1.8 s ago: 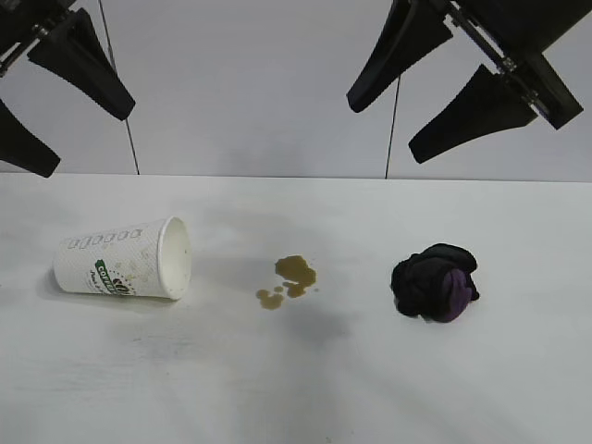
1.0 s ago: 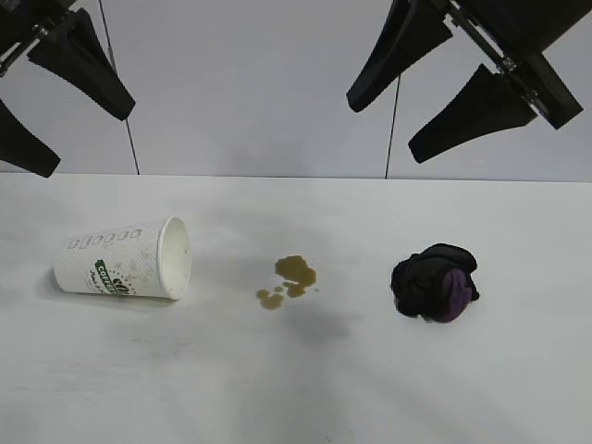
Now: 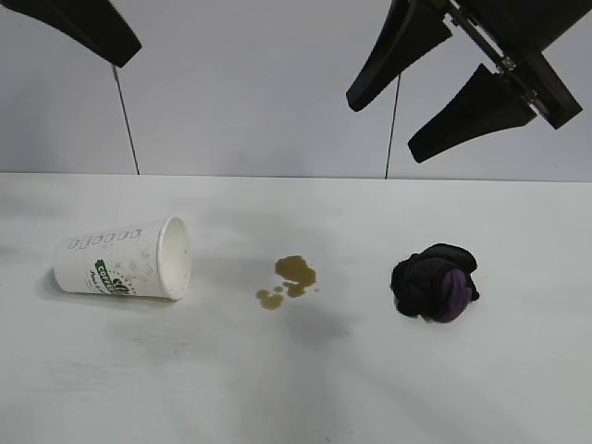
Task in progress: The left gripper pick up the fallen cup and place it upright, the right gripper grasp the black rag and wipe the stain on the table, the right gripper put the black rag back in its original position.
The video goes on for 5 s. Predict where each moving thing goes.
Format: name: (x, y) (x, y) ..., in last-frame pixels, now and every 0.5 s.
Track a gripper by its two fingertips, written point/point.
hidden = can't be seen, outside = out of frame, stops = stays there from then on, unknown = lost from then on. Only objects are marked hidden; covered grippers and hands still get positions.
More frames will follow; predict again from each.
white paper coffee cup: (125, 260) (125, 260) (125, 260) (125, 259) (125, 258) (125, 257) (125, 253) (129, 160) (121, 110) (100, 152) (101, 197)
left gripper: (130, 57)/(162, 0) (155, 154)/(174, 93) (142, 221)/(174, 156) (137, 250)/(171, 189) (134, 273)/(168, 216) (132, 295)/(165, 242) (139, 284)/(161, 238) (147, 163)/(157, 135) (139, 95)/(141, 79) (114, 139)/(116, 124) (118, 187)/(116, 169)

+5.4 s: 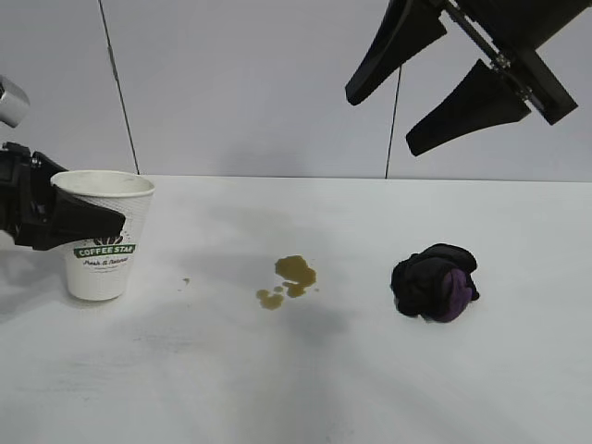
left gripper: (122, 225)/(117, 205) (123, 228)/(113, 202) (108, 243)/(83, 198) (44, 239)/(0, 196) outside outside outside outside outside outside outside
right gripper: (350, 99)/(411, 149) (350, 96)/(410, 146) (350, 95)/(410, 145) (350, 94)/(409, 143) (350, 95)/(409, 144) (350, 96)/(410, 146) (350, 98)/(411, 147) (364, 119)/(425, 161) (416, 204)/(479, 220) (424, 239)/(480, 248) (432, 275)/(481, 276)

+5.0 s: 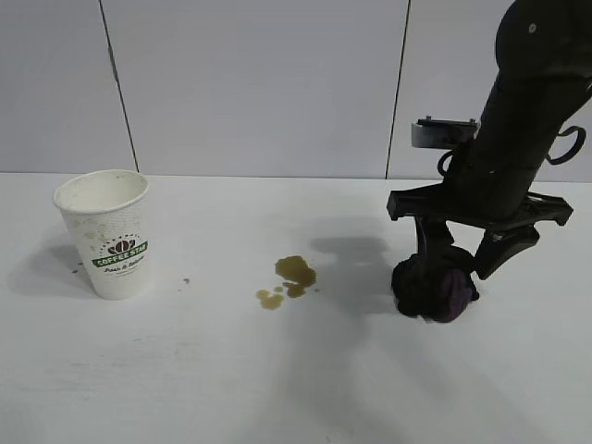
black and purple rag: (435, 283) (410, 260) (318, 219) (246, 247) (281, 278) (319, 257) (293, 254) (318, 254) (364, 273) (304, 302) (357, 278)
right gripper: (432, 275)/(481, 276) (410, 267)/(422, 268) (314, 225)/(325, 227) (240, 254)/(250, 256) (270, 287)/(281, 289) (315, 263)/(325, 265) (287, 260)/(297, 263) (312, 261)/(323, 263) (363, 278)/(374, 280) (307, 302)/(318, 304) (384, 260)/(398, 259)

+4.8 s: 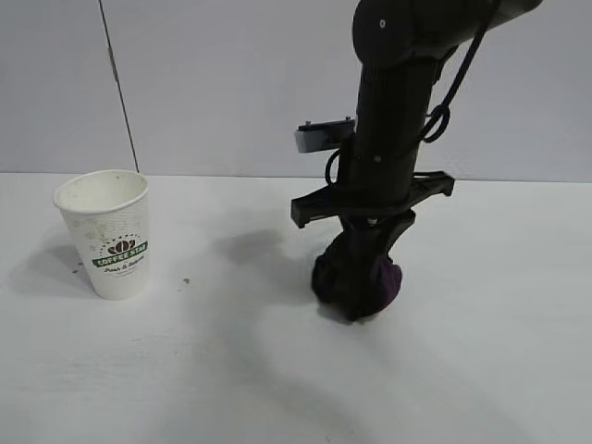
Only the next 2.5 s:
right gripper: (357, 279)/(368, 279) (441, 219)/(461, 217) (526, 159)/(555, 154) outside outside outside

